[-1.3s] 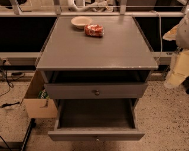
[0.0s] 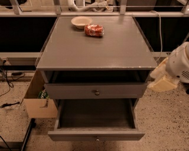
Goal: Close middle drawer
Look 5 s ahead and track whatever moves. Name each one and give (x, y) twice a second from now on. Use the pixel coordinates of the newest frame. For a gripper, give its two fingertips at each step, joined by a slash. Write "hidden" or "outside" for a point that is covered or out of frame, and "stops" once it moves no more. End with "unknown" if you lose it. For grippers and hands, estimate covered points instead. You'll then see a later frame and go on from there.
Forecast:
robot gripper: (151, 75)/(148, 87) (141, 88)/(140, 92) (136, 96)/(135, 99) (132, 110)/(131, 113) (127, 125)/(127, 127) (124, 130)/(123, 133) (121, 136)/(120, 138) (119, 140)/(118, 143) (119, 142)/(118, 144) (118, 141)/(117, 144) (117, 140)/(116, 143)

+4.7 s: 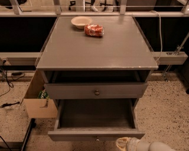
gray drawer with round knob: (97, 120) (97, 120) (97, 120) (97, 120) (97, 118) (97, 115) (96, 113) (96, 110) (96, 106) stops
robot gripper: (117, 140)/(116, 143) (117, 139)/(116, 142) (118, 138)/(117, 140) (118, 136)/(117, 139) (117, 133)/(116, 136) (116, 130)/(115, 132) (113, 125)/(112, 128) (111, 120)/(110, 122) (108, 113)/(107, 115) stops

